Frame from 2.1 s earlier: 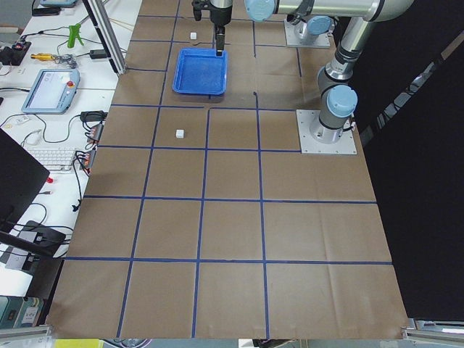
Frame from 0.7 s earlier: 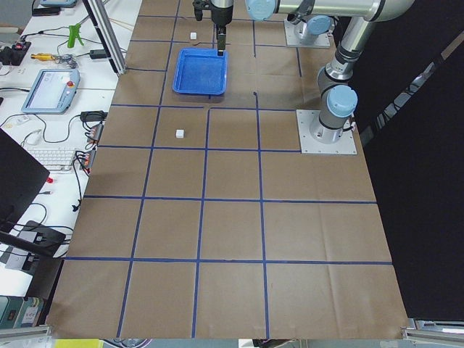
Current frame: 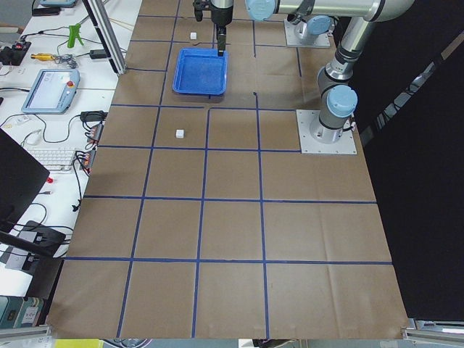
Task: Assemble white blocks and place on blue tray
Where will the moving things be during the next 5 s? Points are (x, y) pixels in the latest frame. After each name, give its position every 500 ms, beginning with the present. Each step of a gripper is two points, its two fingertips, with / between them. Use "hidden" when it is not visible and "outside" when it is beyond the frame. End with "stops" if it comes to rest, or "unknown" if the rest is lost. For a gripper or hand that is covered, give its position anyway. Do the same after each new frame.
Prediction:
white block: (180, 133) (180, 133) (180, 133) (180, 133) (180, 133) (180, 133) (180, 133) (179, 133) (178, 129) (190, 93) (195, 86)
robot's left gripper: (221, 56)/(220, 41) (221, 56)/(220, 41) (219, 69)/(218, 55) (194, 104)/(195, 88) (173, 127)/(177, 113) (175, 135)/(180, 122) (179, 137)/(183, 125) (179, 138)/(181, 131) (178, 127)/(181, 122) (188, 96)/(192, 93) (197, 79)/(203, 78)
robot's right gripper: outside outside outside outside outside outside outside (203, 2)/(187, 2) (200, 20)/(185, 18) (199, 29)/(184, 28) (201, 33)/(186, 32)

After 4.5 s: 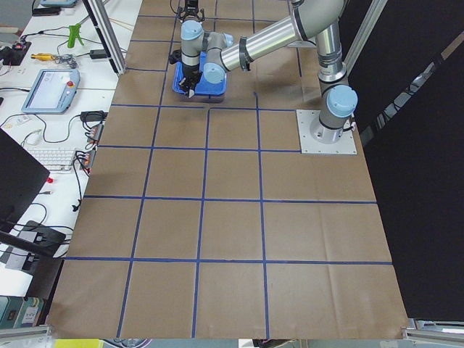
white block: (190, 93) (195, 86) (199, 79) (204, 74) stops
white block: hidden hidden hidden (193, 36) (192, 34) (190, 27) (189, 22) (190, 24) (191, 31) (196, 43) (202, 57)
robot's left gripper: (187, 97)/(192, 94) (196, 79)/(203, 78) (200, 75)/(206, 76) (203, 75)/(209, 76) (203, 77)/(210, 77) (198, 71)/(213, 72) (199, 56)/(217, 56) (212, 44)/(232, 42) (217, 56)/(234, 48) (218, 64)/(222, 51) (223, 58)/(217, 44)
robot's right gripper: (199, 29)/(184, 28) (201, 33)/(186, 32) (201, 34)/(188, 34) (197, 35)/(190, 35) (196, 34)/(190, 34) (192, 28)/(187, 27) (192, 21)/(186, 20) (193, 22)/(187, 21) (195, 30)/(189, 30) (198, 43)/(192, 43) (206, 56)/(200, 56)

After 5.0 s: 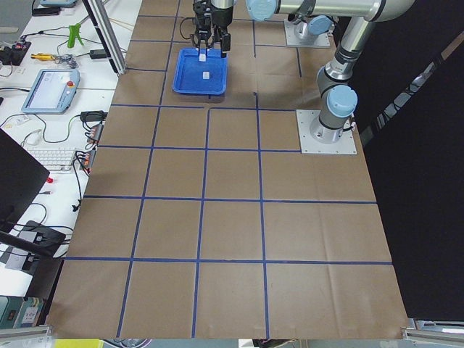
white block: (202, 57) (203, 61) (204, 64) (205, 68) stops
robot's right gripper: (206, 56)/(200, 56) (206, 64)/(200, 64) (207, 66)/(201, 66) (210, 68)/(203, 68) (210, 71)/(203, 70) (209, 71)/(203, 71) (210, 71)/(204, 71) (210, 71)/(204, 71) (210, 72)/(204, 71) (211, 71)/(203, 71) (213, 68)/(197, 67)

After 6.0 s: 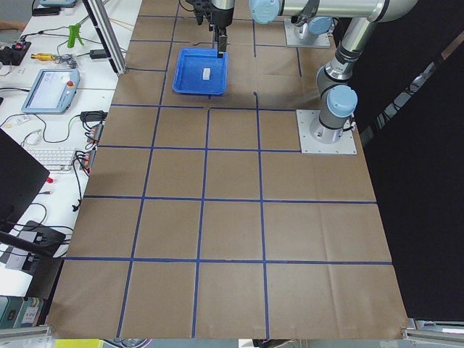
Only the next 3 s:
robot's right gripper: (211, 32)/(201, 26) (216, 7)/outside outside outside stops

